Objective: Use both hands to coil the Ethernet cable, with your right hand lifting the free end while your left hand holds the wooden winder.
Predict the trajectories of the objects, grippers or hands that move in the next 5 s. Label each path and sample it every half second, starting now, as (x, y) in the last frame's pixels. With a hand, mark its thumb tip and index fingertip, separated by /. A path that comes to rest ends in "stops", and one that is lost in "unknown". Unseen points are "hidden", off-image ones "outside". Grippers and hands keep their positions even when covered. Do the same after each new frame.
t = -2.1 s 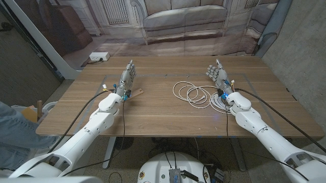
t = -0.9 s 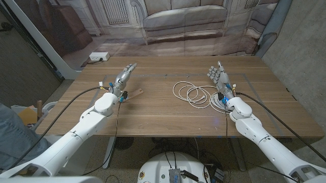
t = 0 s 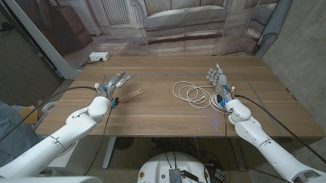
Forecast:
left robot hand: (134, 75)/(125, 72) (132, 79)/(122, 74) (131, 84)/(121, 75) (129, 88)/(121, 78) (128, 91)/(122, 82) (127, 94)/(126, 83) (128, 96)/(128, 85) (128, 97)/(129, 86) (128, 98)/(130, 86) (128, 98)/(128, 85) (129, 98)/(127, 86)

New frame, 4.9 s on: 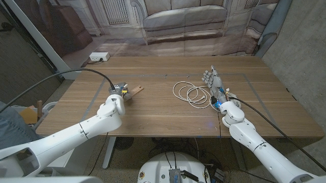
wooden winder: (132, 93) (131, 93) (133, 89) (138, 82) (142, 78) (146, 74) (149, 71) (150, 71) (150, 72) (149, 73) (148, 74)
left robot hand: (129, 98)/(127, 86) (128, 98)/(126, 87) (130, 95)/(128, 86) (135, 88)/(132, 80) (139, 84)/(136, 76) (144, 81)/(140, 72) (147, 79)/(143, 70) (147, 79)/(144, 70) (147, 80)/(144, 72) (147, 81)/(143, 72) (146, 82)/(142, 74)
right robot hand: (212, 66)/(206, 71) (212, 65)/(206, 70) (210, 65)/(203, 70) (205, 67)/(201, 69) (202, 75)/(201, 72) (200, 82)/(201, 76) (199, 88)/(201, 79) (201, 92)/(200, 82) (201, 95)/(199, 86) (201, 98)/(199, 89) (201, 99)/(199, 92)

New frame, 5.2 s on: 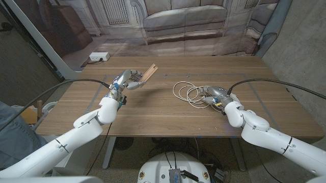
wooden winder: (148, 75) (148, 75) (147, 76) (147, 76) (148, 76) (149, 75) (150, 73) (152, 70) (153, 68) (156, 64) (160, 60)
left robot hand: (145, 82)/(142, 75) (145, 83)/(142, 75) (145, 83)/(142, 76) (145, 83)/(142, 76) (146, 83)/(142, 76) (146, 83)/(143, 75) (148, 81)/(144, 73) (149, 78)/(146, 70) (151, 76)/(147, 68) (153, 72)/(150, 64) (156, 68)/(153, 59)
right robot hand: (201, 99)/(199, 93) (201, 100)/(200, 94) (200, 100)/(200, 96) (200, 101)/(201, 97) (200, 101)/(200, 97) (198, 98)/(199, 94) (198, 95)/(199, 91) (199, 92)/(200, 88) (200, 89)/(200, 85) (199, 87)/(198, 84) (196, 86)/(196, 83)

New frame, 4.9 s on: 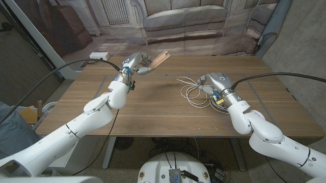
wooden winder: (158, 61) (167, 58) (177, 59) (180, 64) (178, 67) (175, 69) (172, 71) (170, 67) (168, 60) (165, 55) (165, 51)
left robot hand: (154, 69)/(151, 60) (163, 65)/(160, 56) (172, 65)/(170, 55) (175, 70)/(173, 61) (173, 73)/(171, 64) (169, 75)/(169, 67) (166, 78)/(167, 69) (163, 75)/(165, 66) (161, 70)/(164, 60) (158, 65)/(160, 55) (159, 61)/(160, 51)
right robot hand: (197, 86)/(197, 83) (194, 84)/(193, 81) (192, 76)/(190, 74) (190, 64)/(188, 61) (188, 55)/(186, 53) (186, 47)/(185, 45) (185, 39)/(183, 37) (190, 46)/(189, 43) (197, 56)/(196, 54) (205, 66)/(204, 63) (208, 74)/(207, 71)

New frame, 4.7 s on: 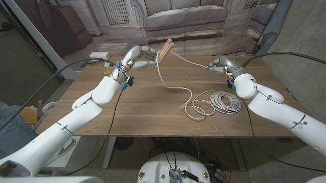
wooden winder: (163, 52) (166, 50) (171, 46) (172, 45) (173, 43) (175, 42) (176, 41) (181, 46) (185, 53) (189, 61) (193, 69)
left robot hand: (157, 63)/(157, 53) (160, 60)/(161, 50) (164, 56)/(165, 47) (166, 55)/(166, 46) (168, 54)/(168, 44) (169, 52)/(169, 43) (171, 51)/(171, 42) (175, 53)/(175, 45) (179, 59)/(178, 51) (181, 66)/(181, 57) (184, 72)/(185, 64)
right robot hand: (208, 70)/(207, 67) (208, 77)/(207, 74) (199, 81)/(198, 78) (193, 81)/(191, 78) (187, 80)/(185, 78) (184, 81)/(182, 80) (185, 83)/(183, 82) (180, 75)/(178, 74) (174, 62)/(172, 61) (169, 50)/(166, 48) (163, 37)/(161, 35)

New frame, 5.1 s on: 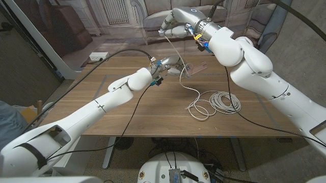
wooden winder: (194, 71) (192, 70) (190, 66) (188, 61) (185, 56) (179, 48) (173, 42) (172, 41) (174, 44) (175, 47) (177, 50)
left robot hand: (185, 74)/(185, 65) (183, 76)/(185, 68) (180, 74)/(184, 66) (178, 70)/(181, 62) (175, 66)/(179, 56) (170, 59)/(173, 49) (165, 54)/(167, 43) (165, 52)/(166, 42) (168, 53)/(168, 44) (170, 55)/(169, 47) (171, 58)/(171, 50)
right robot hand: (162, 34)/(160, 32) (174, 34)/(172, 32) (182, 38)/(181, 36) (191, 46)/(190, 43) (200, 56)/(199, 53) (209, 66)/(207, 63) (213, 73)/(211, 71) (211, 77)/(209, 74) (205, 76)/(203, 74) (197, 76)/(195, 74) (186, 72)/(184, 70)

